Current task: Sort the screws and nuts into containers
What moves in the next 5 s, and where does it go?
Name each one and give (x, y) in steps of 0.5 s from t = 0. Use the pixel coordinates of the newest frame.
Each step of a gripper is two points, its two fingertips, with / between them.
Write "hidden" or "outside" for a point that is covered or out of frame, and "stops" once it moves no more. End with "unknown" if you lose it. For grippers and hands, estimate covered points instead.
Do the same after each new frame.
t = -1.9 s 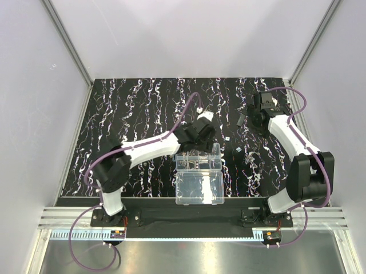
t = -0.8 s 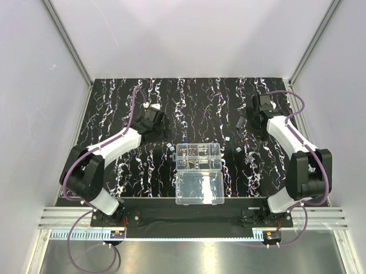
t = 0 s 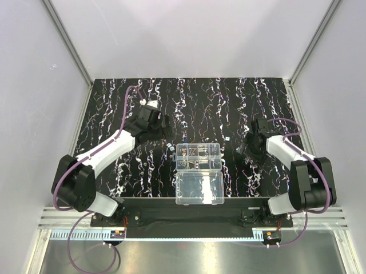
robot's left gripper: (152, 136)/(171, 134) (152, 137)/(171, 135) (152, 137)/(171, 136) (153, 137)/(171, 136) (153, 137)/(171, 136) (151, 137)/(170, 135) (146, 134)/(165, 131) (146, 134)/(164, 131) (145, 135)/(163, 133) (144, 136)/(162, 133) (139, 144)/(157, 139)
robot's right gripper: (239, 155)/(253, 163) (239, 157)/(248, 162) (237, 157)/(245, 162) (237, 159)/(242, 162) (240, 161)/(240, 161) (232, 151)/(232, 151) (206, 148)/(206, 148) (197, 142)/(207, 142) (234, 121)/(252, 128) (257, 130)/(274, 141) (256, 132)/(272, 142)

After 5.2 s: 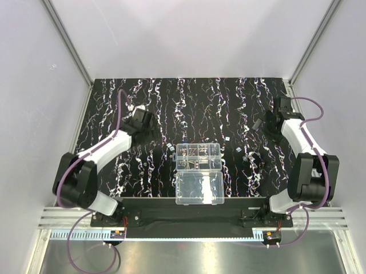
robot's left gripper: (140, 141)/(158, 137) (149, 120)/(164, 117) (149, 124)/(161, 122) (150, 124)/(159, 122) (153, 123)/(155, 122) (155, 125)/(155, 125) (189, 132)/(190, 132) (201, 145)/(201, 145) (197, 144)/(208, 147) (170, 126)/(187, 127) (160, 140)/(175, 140)
robot's right gripper: (255, 131)/(271, 142) (255, 129)/(271, 140) (254, 130)/(270, 141) (253, 130)/(269, 141) (253, 130)/(269, 141) (253, 130)/(269, 141) (252, 134)/(268, 145) (251, 137)/(267, 148) (250, 138)/(266, 149) (241, 139)/(257, 148) (234, 141)/(249, 146)

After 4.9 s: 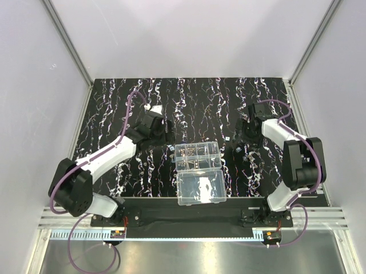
square metal nut: (238, 150) (238, 150) (238, 150) (238, 150) (238, 150) (238, 150) (237, 150) (235, 147) (223, 147) (208, 157) (205, 160)
robot's left gripper: (159, 140)/(174, 139) (174, 147)/(186, 148) (177, 146)/(187, 148) (165, 135)/(180, 138) (161, 135)/(177, 138) (160, 135)/(176, 137) (160, 135)/(176, 137) (159, 135)/(176, 137) (151, 135)/(168, 136) (147, 138)/(164, 138) (146, 139)/(163, 139)
robot's right gripper: (234, 141)/(249, 147) (234, 141)/(248, 146) (235, 141)/(249, 146) (234, 143)/(249, 146) (234, 147)/(244, 149) (234, 148)/(243, 150) (236, 148)/(241, 149) (236, 147)/(239, 148) (210, 147)/(214, 147) (203, 160)/(207, 160) (199, 158)/(209, 157)

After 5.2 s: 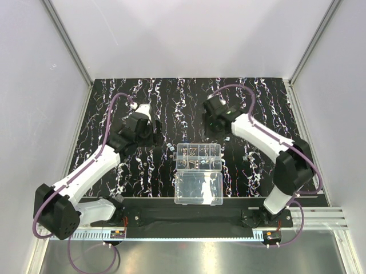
square metal nut: (228, 139) (228, 139) (228, 139) (228, 140) hidden (209, 161) (207, 163) (204, 167) stops
robot's right gripper: (204, 138)/(215, 138) (227, 133)/(237, 135) (224, 136)/(234, 137) (227, 137)/(230, 138) (225, 133)/(228, 134) (205, 157)/(208, 157) (202, 162)/(205, 162) (197, 154)/(209, 153) (244, 141)/(255, 146) (240, 153)/(250, 158) (240, 156)/(248, 159)

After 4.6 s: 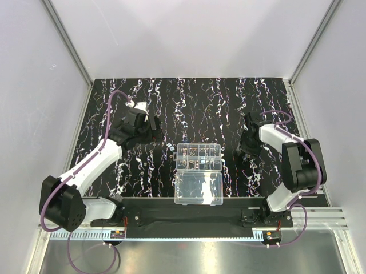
square metal nut: (245, 158) (242, 158) (239, 157) (230, 151) (211, 160) (211, 162) stops
robot's left gripper: (144, 138)/(163, 136) (144, 138)/(162, 136) (144, 137)/(162, 135) (143, 137)/(162, 134) (142, 137)/(160, 135) (141, 137)/(160, 135) (148, 137)/(166, 136) (158, 139)/(174, 140) (159, 145)/(175, 142) (161, 148)/(173, 143) (163, 147)/(168, 144)
robot's right gripper: (239, 154)/(250, 158) (240, 156)/(247, 158) (239, 156)/(243, 157) (219, 146)/(223, 147) (204, 162)/(208, 162) (199, 162)/(210, 161) (220, 130)/(234, 133) (233, 131)/(252, 137) stops

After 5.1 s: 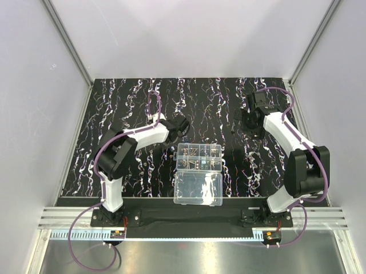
robot's left gripper: (164, 146)/(167, 144) (166, 136)/(169, 135) (201, 150)/(204, 151) (204, 159)/(208, 160) (195, 153)/(210, 155) (160, 131)/(174, 130) (161, 142)/(173, 147) (166, 143)/(177, 149) (168, 145)/(176, 150) stops
robot's right gripper: (233, 132)/(251, 137) (235, 133)/(253, 139) (238, 136)/(257, 144) (240, 140)/(258, 147) (240, 139)/(258, 146) (239, 141)/(257, 148) (237, 137)/(256, 143) stops

